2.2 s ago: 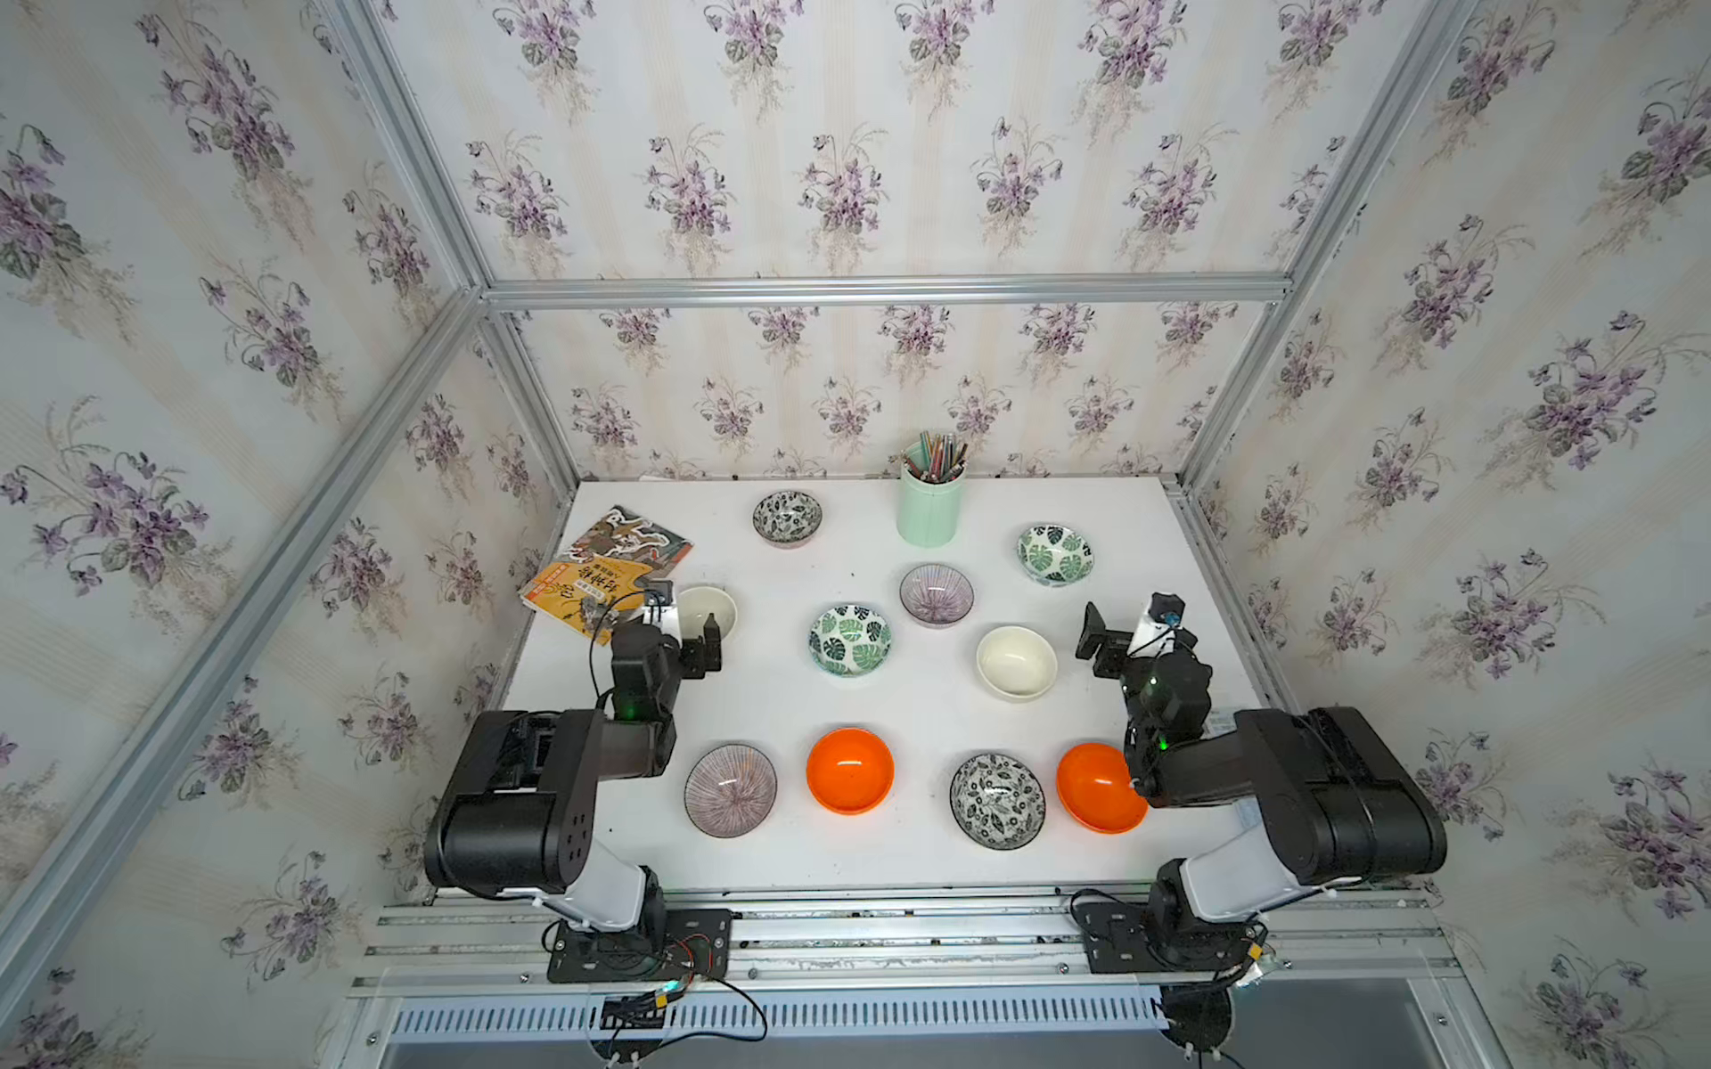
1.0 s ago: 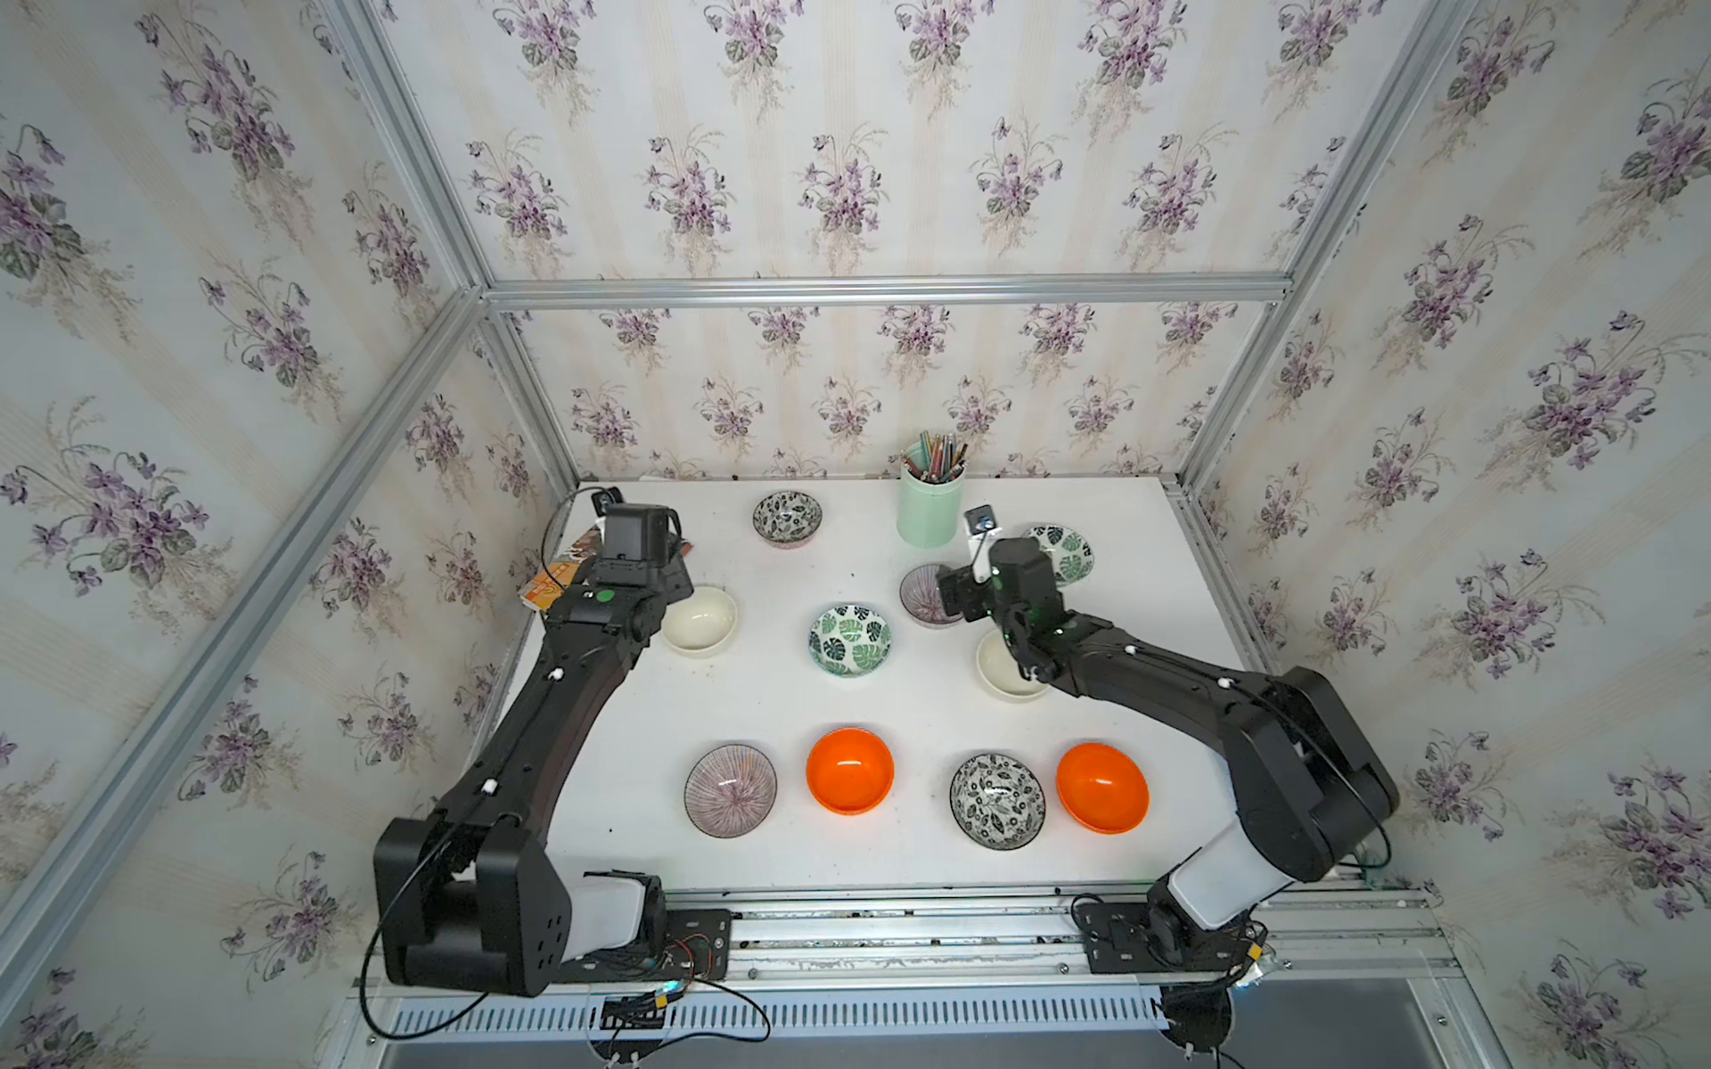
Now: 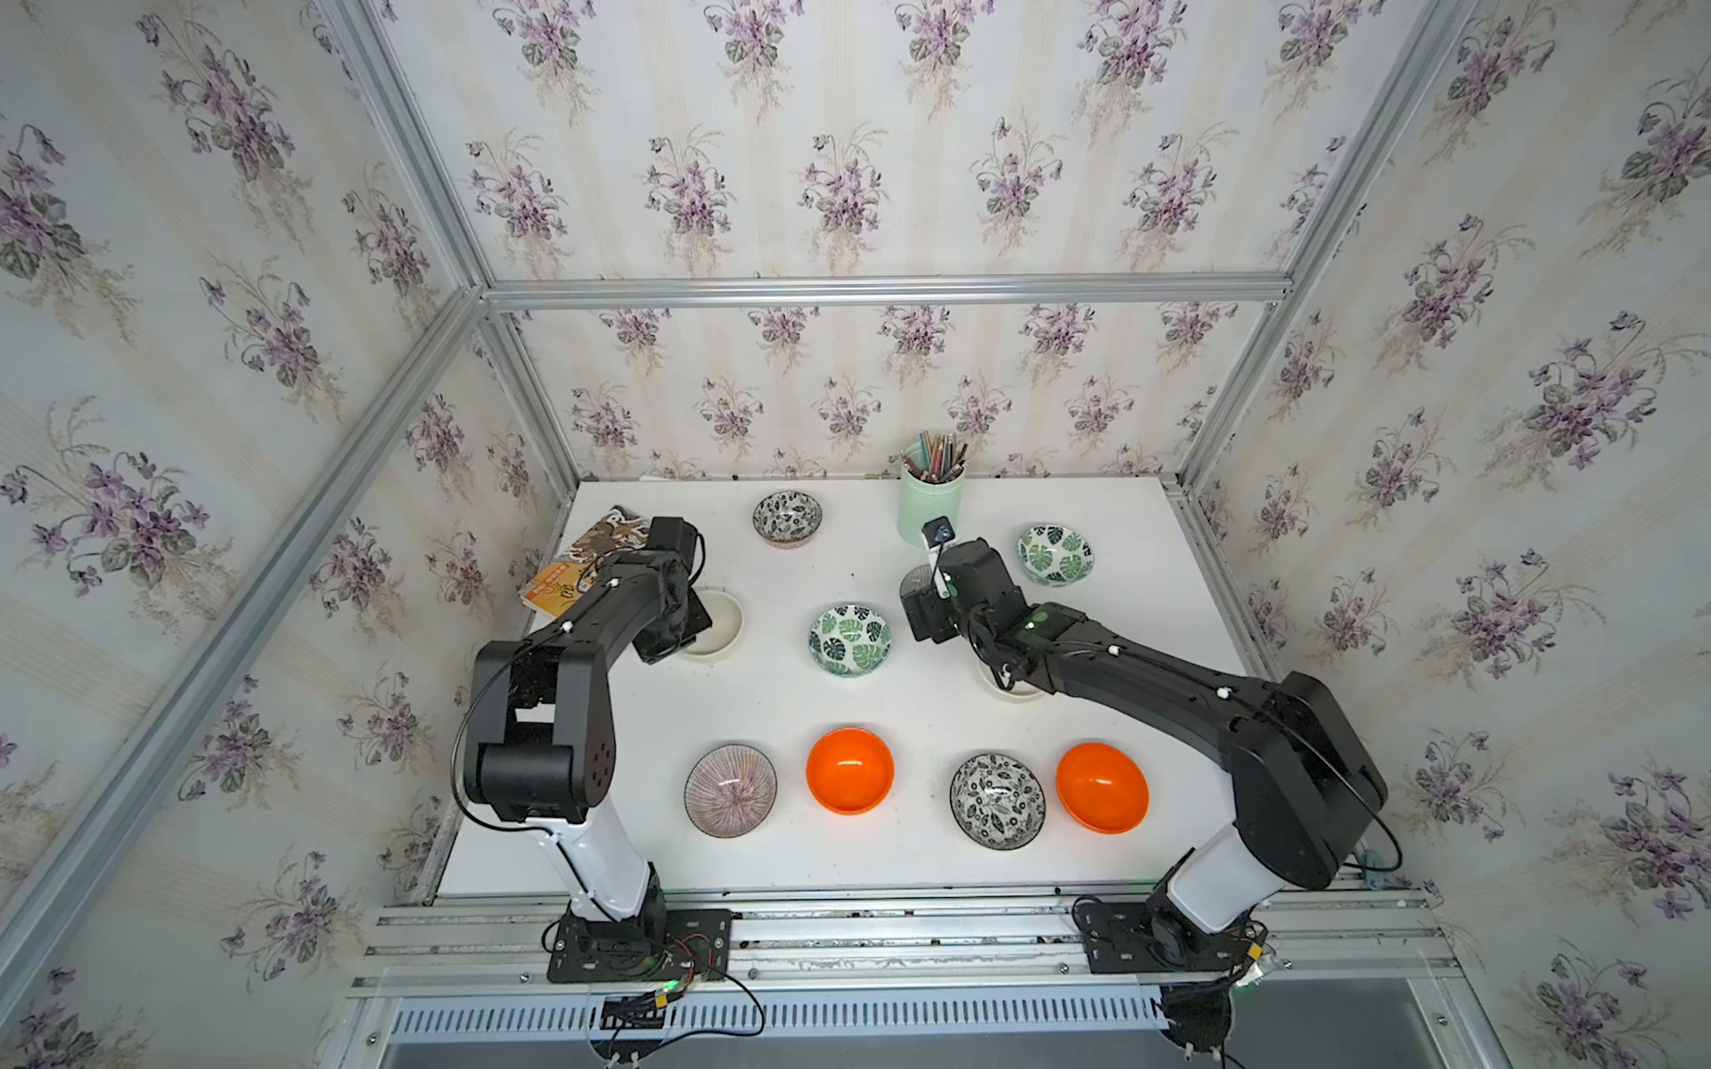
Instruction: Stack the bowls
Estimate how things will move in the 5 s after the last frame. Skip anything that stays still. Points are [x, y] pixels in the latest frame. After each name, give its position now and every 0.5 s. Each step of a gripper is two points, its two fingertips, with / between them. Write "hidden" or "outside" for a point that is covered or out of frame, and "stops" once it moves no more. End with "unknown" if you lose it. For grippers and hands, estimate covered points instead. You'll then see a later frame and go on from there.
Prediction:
cream bowl: [1013, 660] [1013, 660] [1013, 660] [1009, 660] [1004, 664] [1002, 665] [924, 595] [814, 589] [739, 609] [728, 630] [726, 636]
robot's right gripper: [910, 596]/[967, 572] [993, 602]/[1050, 593] [1031, 621]/[1077, 623] [1034, 638]/[1069, 641] [1034, 645]/[1072, 649] [1033, 667]/[1052, 670] [976, 585]/[982, 585] [801, 569]/[806, 567] [764, 603]/[769, 601] [754, 612]/[760, 609] [747, 616]/[762, 608]

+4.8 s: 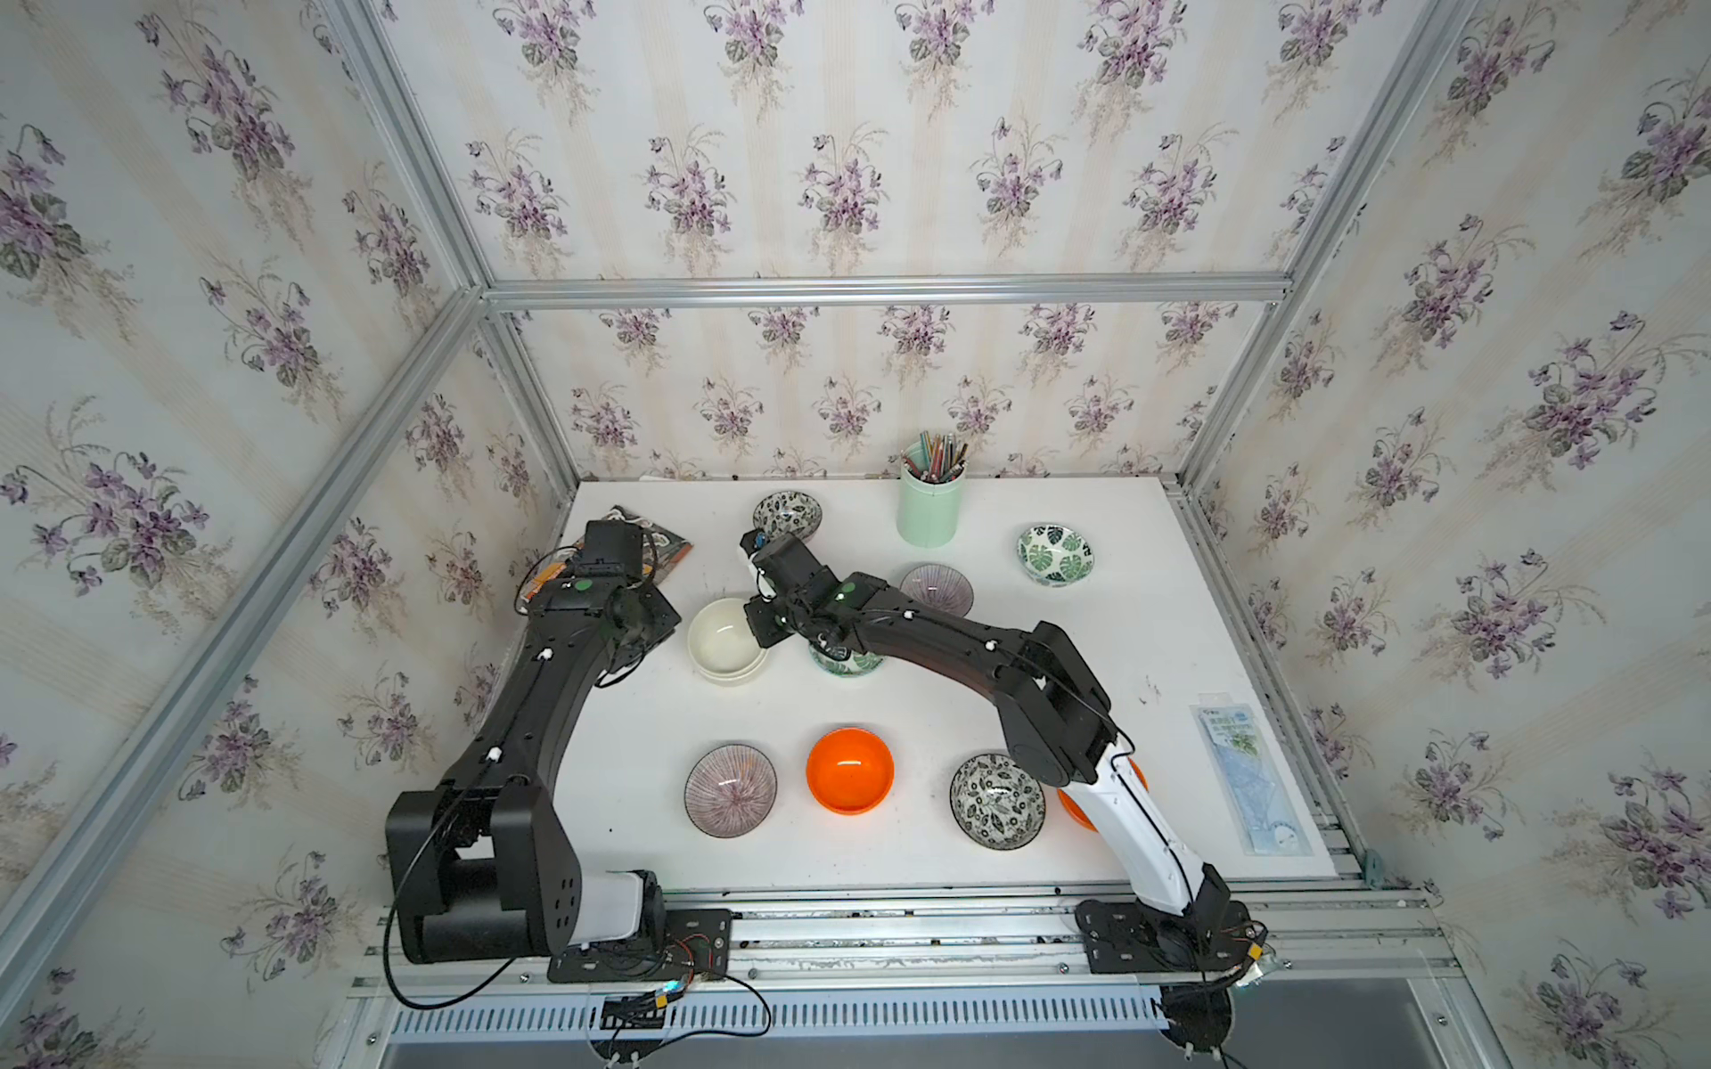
green leaf-patterned bowl: [1053, 553] [1053, 553] [1053, 553] [1053, 553] [1053, 553] hidden hidden hidden hidden hidden [874, 588]
robot's left gripper: [641, 641]/[657, 629] [677, 634]/[690, 626] [668, 622]/[686, 612] stops
robot's right gripper: [750, 614]/[760, 609] [751, 619]/[780, 605] [864, 620]/[896, 614] [874, 639]/[893, 636] [849, 632]/[854, 631] [851, 634]/[861, 632] [888, 587]/[914, 585] [1000, 546]/[1029, 547] [1018, 563]/[1038, 563] [1029, 552]/[1033, 552] [885, 566]/[889, 564]

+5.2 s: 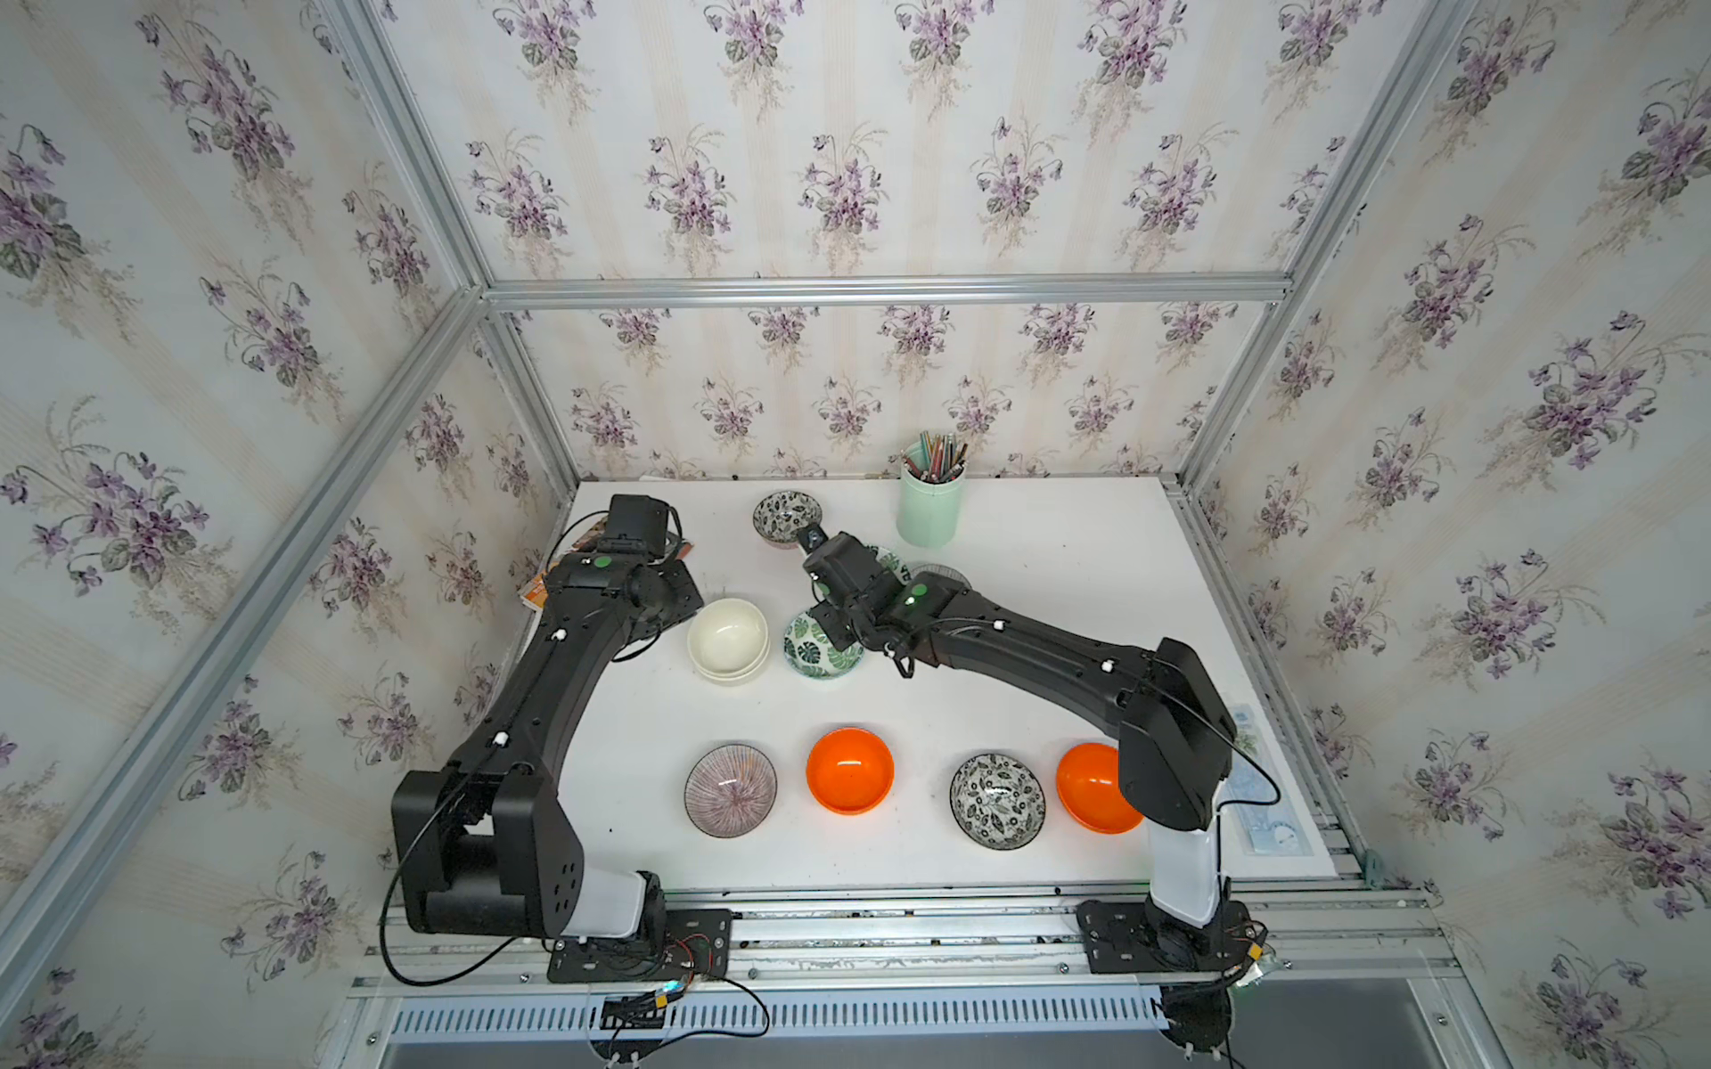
green leaf-patterned bowl: [874, 588] [834, 621] [829, 634] stops
purple striped bowl: [936, 593] [936, 593] [936, 593] [936, 593] [936, 593] [935, 594] [931, 600] [927, 611] [922, 641] stops
robot's right gripper: [839, 595]/[844, 592] [802, 640]/[806, 637] [801, 658]/[804, 655] [794, 656]/[817, 635] [916, 586]/[949, 579] [967, 567]/[996, 569] [963, 590]/[976, 590] [953, 606]/[958, 605] [948, 635]/[953, 635] [943, 630]/[958, 627] [854, 650]/[878, 635]

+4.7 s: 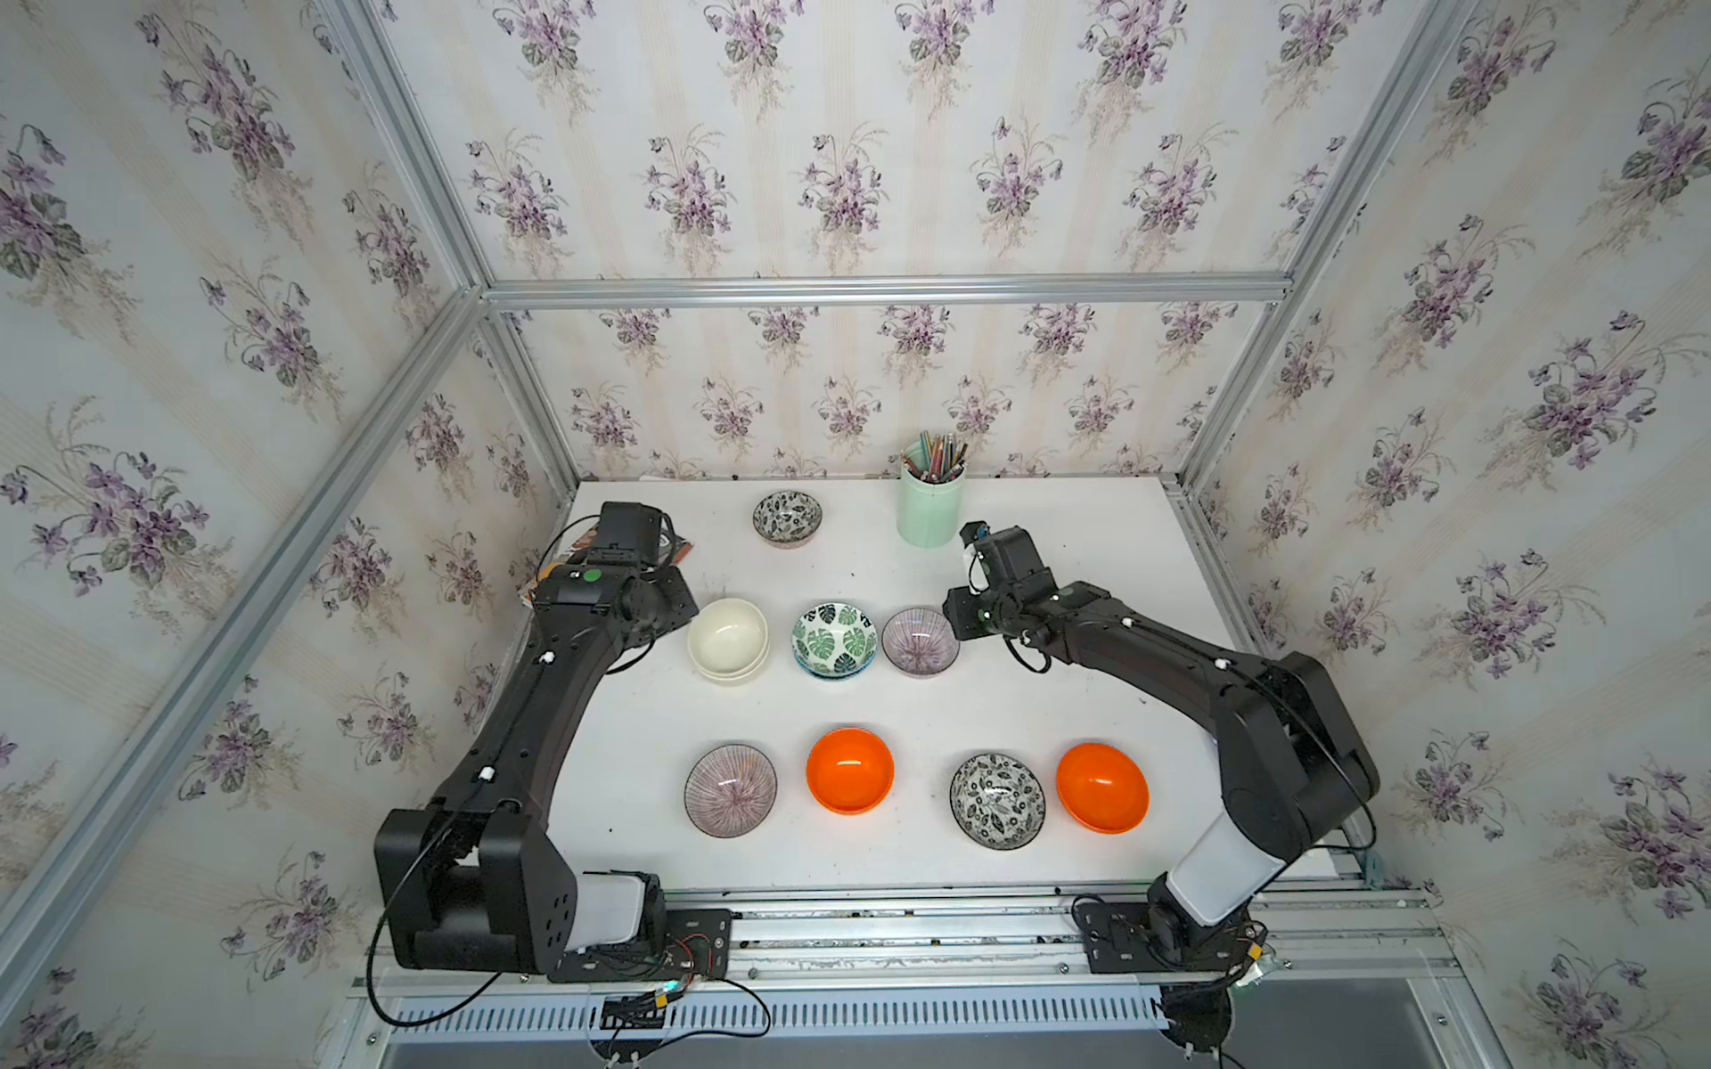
purple striped bowl: [730, 788] [730, 788] [730, 788] [731, 786] [732, 784] [792, 730] [866, 665] [924, 616] [920, 632] stops
robot's right gripper: [942, 611]/[965, 607] [788, 715]/[810, 692] [755, 762]/[776, 734] [752, 766]/[763, 751] [749, 757]/[752, 753] [827, 640]/[831, 637] [958, 583]/[962, 583] [958, 604]/[961, 603] [948, 618]/[952, 617] [950, 621]/[953, 621] [946, 606]/[968, 601]

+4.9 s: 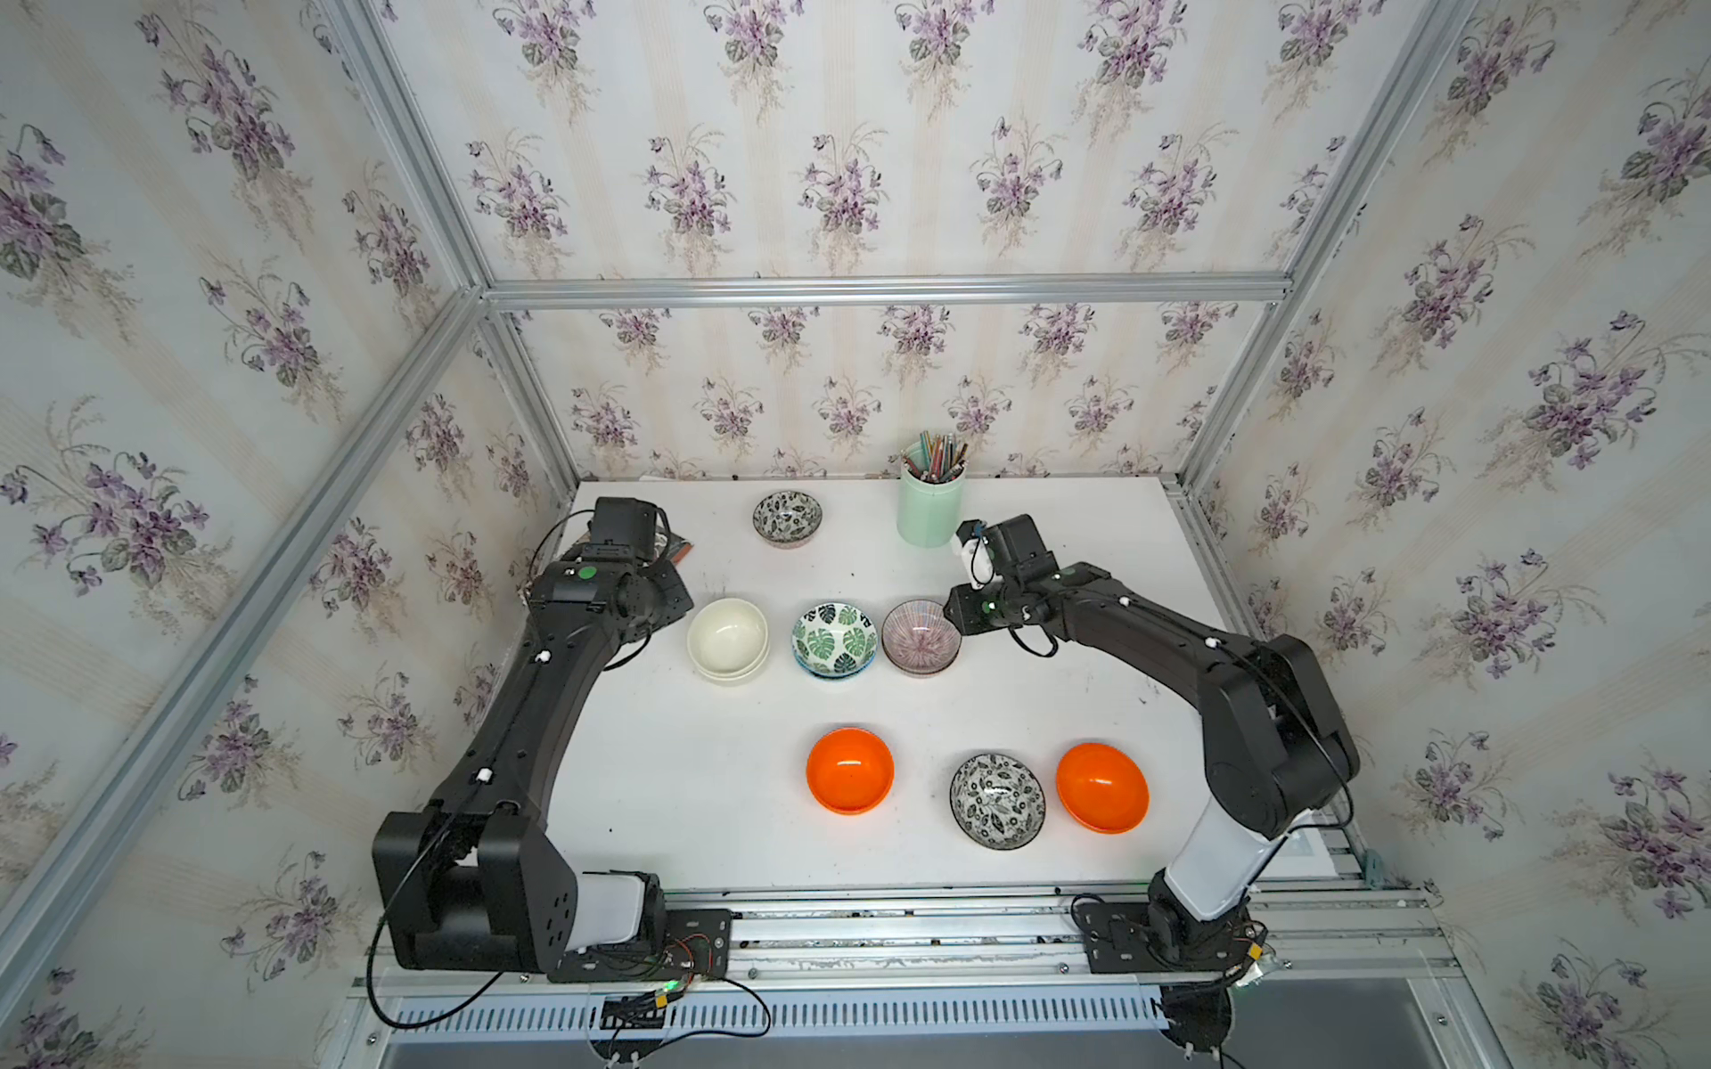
black-and-white floral bowl: [997, 799] [997, 799] [997, 799] [997, 799] [982, 759] [997, 707] [1023, 654] [1008, 641] stops
robot's left gripper: [653, 613]/[670, 603] [666, 602]/[684, 594] [682, 599]/[699, 591] [692, 588]/[709, 580] [695, 586]/[711, 578] [695, 588]/[712, 580] [695, 587]/[711, 579] [693, 586]/[709, 578] [690, 585]/[707, 577] [696, 564]/[713, 557] [734, 518]/[748, 512]
robot's right gripper: [944, 613]/[962, 610] [981, 663]/[1011, 658] [967, 747]/[1006, 738] [987, 769]/[1029, 763] [996, 770]/[1004, 769] [1048, 696]/[1054, 697] [1054, 661]/[1060, 662] [1041, 650]/[1046, 651] [1032, 648]/[1039, 649] [1032, 607]/[1056, 613] [1030, 576]/[1058, 580]

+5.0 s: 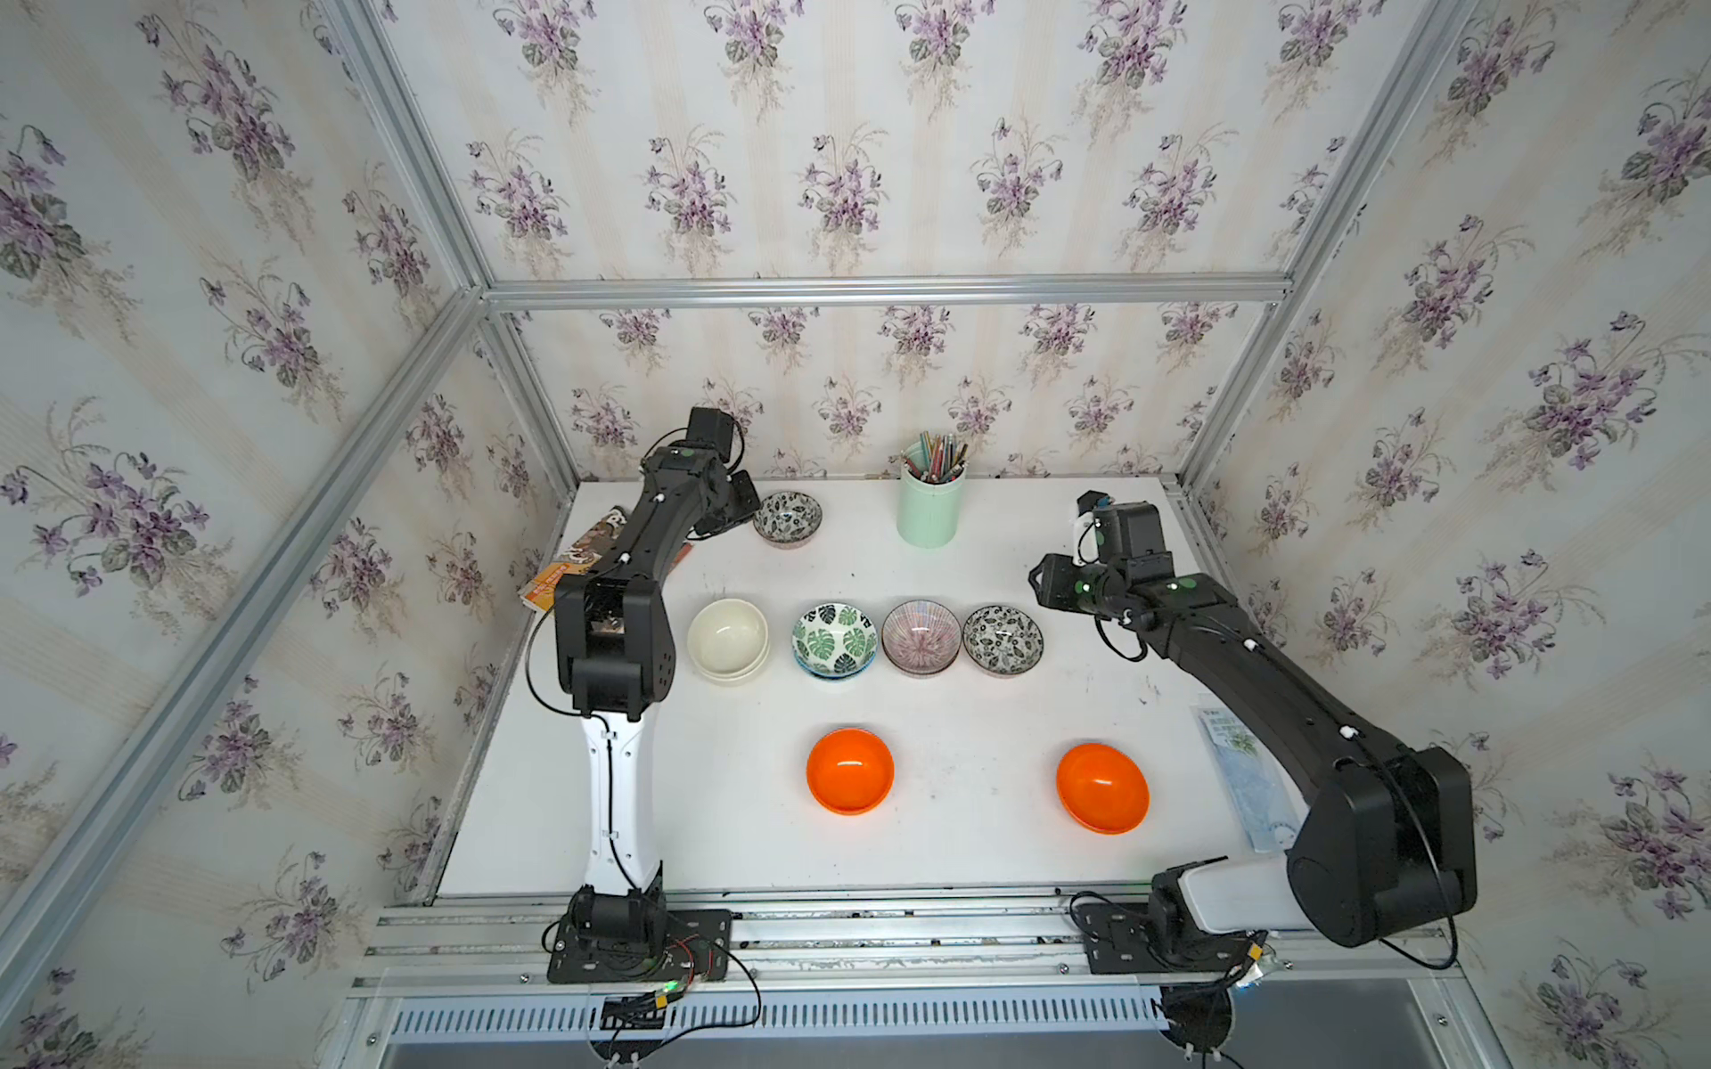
black-and-white floral bowl: [786, 516] [790, 516] [794, 516] [815, 516] [854, 556] [887, 581] [913, 578] [939, 576] [973, 597] [1005, 629] [1002, 633]
robot's left gripper: [734, 518]/[748, 512] [753, 536]/[765, 530] [770, 532]/[772, 531] [771, 495]/[774, 494] [823, 569]/[826, 569] [839, 586]/[842, 586] [854, 589]/[857, 589] [841, 572]/[881, 570] [823, 562]/[864, 560] [811, 562]/[853, 559] [808, 560]/[850, 557]
robot's right gripper: [1030, 576]/[1058, 580] [1008, 574]/[1037, 576] [998, 584]/[1027, 585] [954, 548]/[985, 546] [907, 540]/[940, 536] [903, 571]/[934, 567] [914, 580]/[920, 579] [937, 581]/[943, 581] [1030, 603]/[1036, 604] [1036, 632]/[1042, 633] [1034, 635]/[1040, 635]

